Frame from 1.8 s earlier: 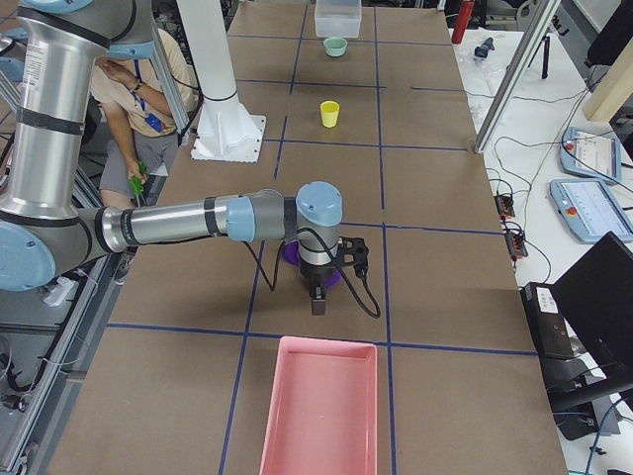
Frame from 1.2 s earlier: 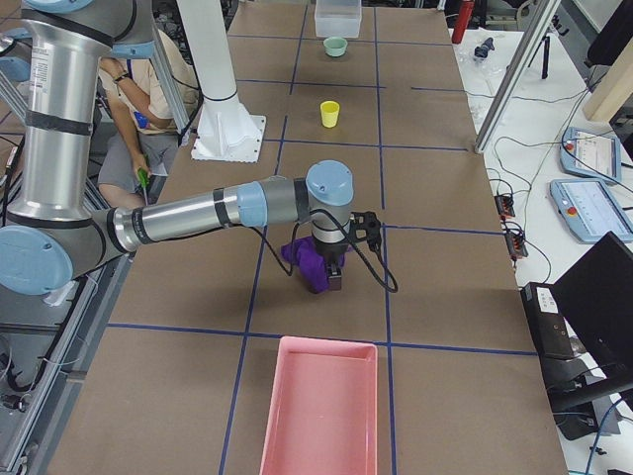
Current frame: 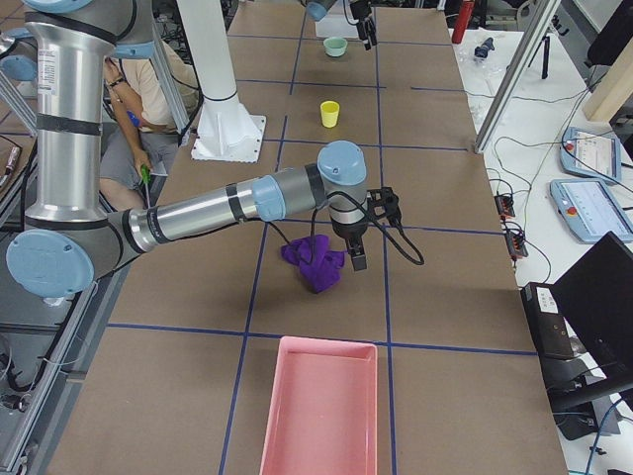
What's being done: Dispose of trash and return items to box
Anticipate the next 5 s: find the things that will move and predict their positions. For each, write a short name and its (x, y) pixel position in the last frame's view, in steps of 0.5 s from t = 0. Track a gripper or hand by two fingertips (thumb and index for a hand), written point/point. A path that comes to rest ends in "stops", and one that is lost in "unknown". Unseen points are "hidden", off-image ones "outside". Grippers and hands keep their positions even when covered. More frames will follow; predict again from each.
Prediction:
yellow cup: (329, 114) (329, 114) (333, 109) (341, 97) (350, 84) (355, 67) (354, 42) (352, 16) (347, 2) (334, 6) (324, 10)
right gripper: (368, 49)/(375, 45) (349, 80)/(352, 77) (339, 95)/(341, 93) (345, 85)/(347, 83) (352, 74)/(354, 72) (356, 67)/(358, 65) outside outside outside outside outside
hand on the left: (110, 61)/(102, 60) (115, 62)/(104, 62) (118, 62)/(106, 63) (119, 63)/(108, 62) (120, 63)/(109, 62) (120, 63)/(109, 61) (118, 62)/(107, 61) (116, 62)/(105, 61) (117, 61)/(105, 60) (123, 60)/(110, 59) (125, 60)/(112, 59)

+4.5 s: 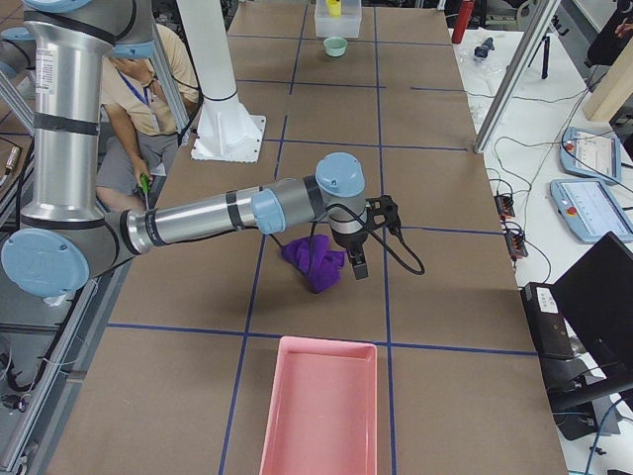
yellow cup: (334, 6) (324, 10) (324, 13) stops
purple cloth: (314, 261) (314, 261) (314, 261) (314, 261) (314, 261) (315, 262) (316, 262) (317, 293) (317, 336) (317, 378) (317, 395)
left gripper: (362, 277)/(361, 272) (362, 280)/(361, 275) (358, 276)/(356, 271) (353, 271)/(351, 266) (342, 270)/(340, 264) (328, 270)/(327, 265) (314, 271)/(313, 265) (314, 300)/(313, 295) (319, 340)/(317, 335) (324, 380)/(321, 376) (330, 372)/(328, 368)

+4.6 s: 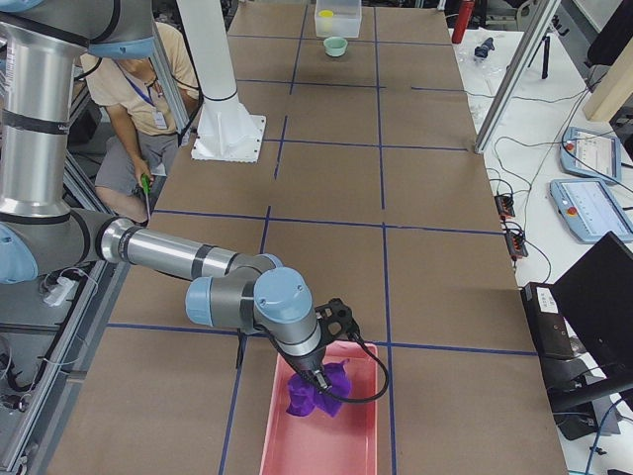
purple cloth: (318, 390) (317, 397) (317, 404) stops
light green bowl: (335, 47) (335, 47) (335, 47) (335, 47) (336, 47) (336, 47) (332, 45) (330, 39) (336, 19) (341, 4) (344, 4)
left gripper: (325, 391)/(322, 387) (332, 365)/(330, 361) (339, 340)/(338, 335) (343, 322)/(342, 317) (341, 325)/(340, 320) (338, 328)/(337, 323) stops
right gripper: outside outside outside (342, 38)/(350, 30) (342, 39)/(347, 34) (341, 40)/(344, 38) (338, 38)/(340, 36) (335, 36)/(337, 34) outside outside outside

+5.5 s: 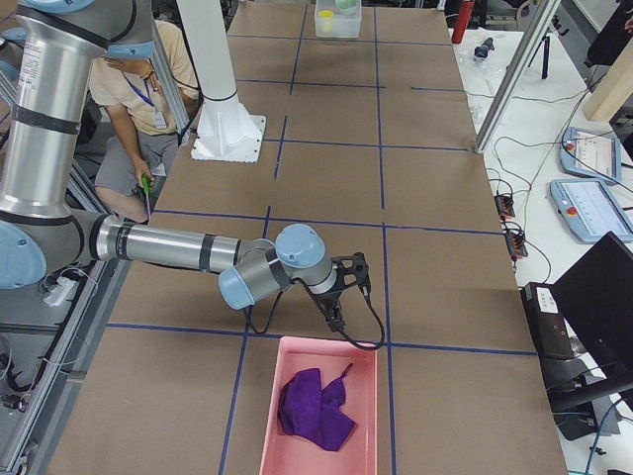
light green bowl: (346, 4) (346, 17) stops
hand on the left: (119, 60)/(105, 60) (124, 60)/(111, 60) (127, 61)/(115, 61) (129, 61)/(117, 62) (129, 61)/(117, 60) (129, 61)/(118, 60) (129, 62)/(117, 61) (128, 63)/(117, 62) (125, 63)/(114, 62) (117, 61)/(107, 61) (110, 60)/(100, 61)

